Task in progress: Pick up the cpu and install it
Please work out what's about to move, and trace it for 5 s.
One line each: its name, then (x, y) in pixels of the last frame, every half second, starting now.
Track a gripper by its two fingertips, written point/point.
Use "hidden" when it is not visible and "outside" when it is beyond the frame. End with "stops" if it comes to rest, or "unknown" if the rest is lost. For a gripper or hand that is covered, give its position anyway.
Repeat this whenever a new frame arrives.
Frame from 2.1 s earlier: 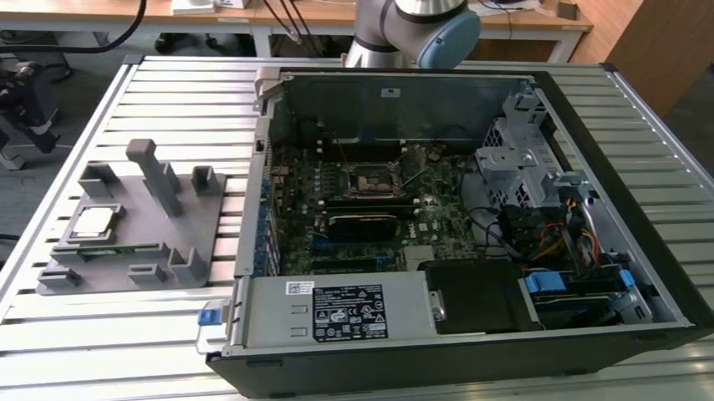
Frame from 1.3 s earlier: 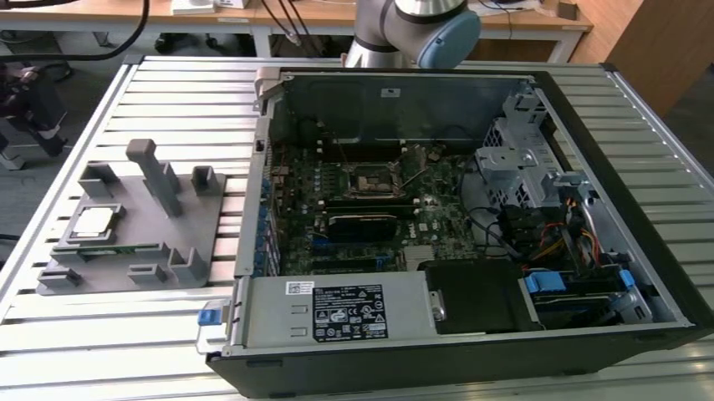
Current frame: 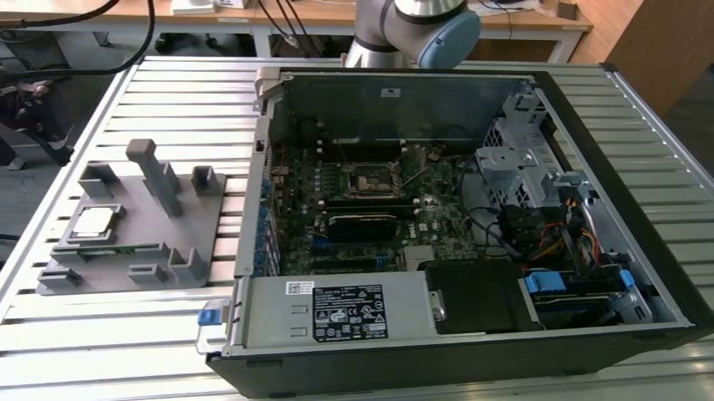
gripper: (75, 182)/(27, 183) (76, 184)/(29, 185) (78, 185)/(30, 187) (79, 187)/(31, 188) (80, 188)/(33, 190) (81, 189)/(34, 191) (82, 191)/(35, 193) (84, 193)/(38, 195) (87, 196)/(41, 198) (89, 199)/(44, 201) (92, 202)/(47, 204)

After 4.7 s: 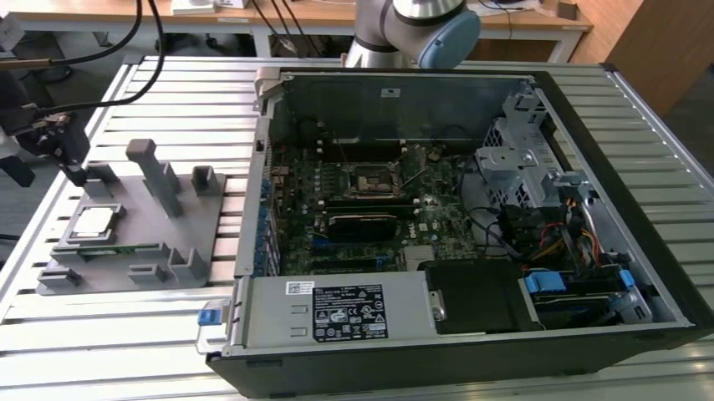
gripper: (90, 200)/(45, 202) (93, 203)/(48, 205) (94, 205)/(50, 207) (95, 207)/(51, 209) (98, 209)/(54, 212) (100, 212)/(56, 214) (101, 214)/(58, 216) (103, 216)/(60, 218) (105, 217)/(62, 220) stops

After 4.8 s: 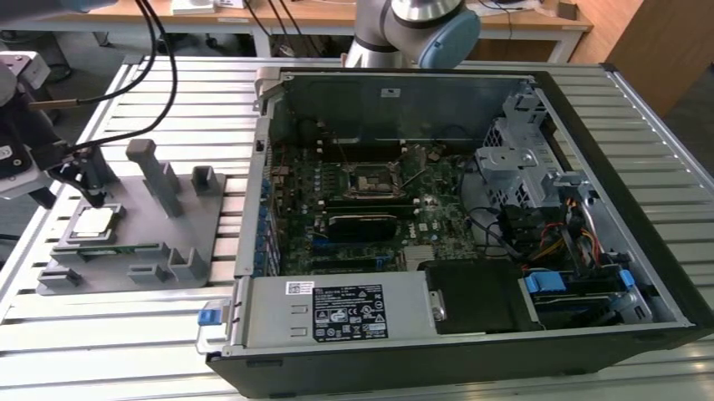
gripper: (107, 220)/(65, 222) (110, 222)/(68, 224) (112, 223)/(70, 225) (113, 225)/(72, 227) (115, 227)/(74, 229) (115, 227)/(74, 230) (116, 227)/(75, 229) (116, 228)/(76, 230) stops

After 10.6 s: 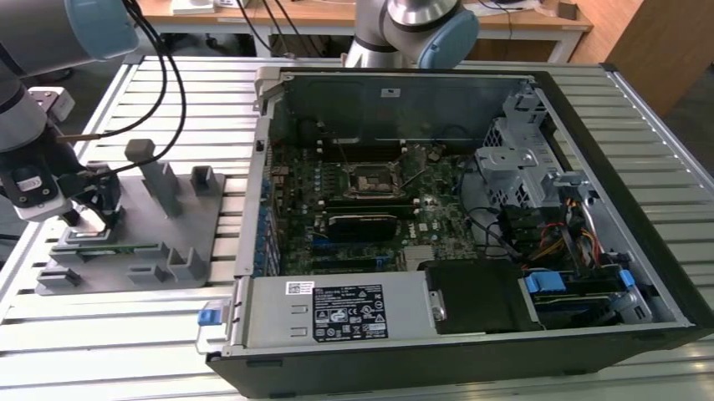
silver square CPU: (91, 218) (90, 216) (88, 214) (86, 212) (84, 210) (82, 208) (80, 206) (79, 205) stops
gripper: (118, 237)/(88, 238) (117, 235)/(86, 236) (115, 233)/(84, 234) (113, 230)/(81, 231) (112, 229)/(80, 230) (111, 228)/(79, 229) (110, 227)/(78, 228) stops

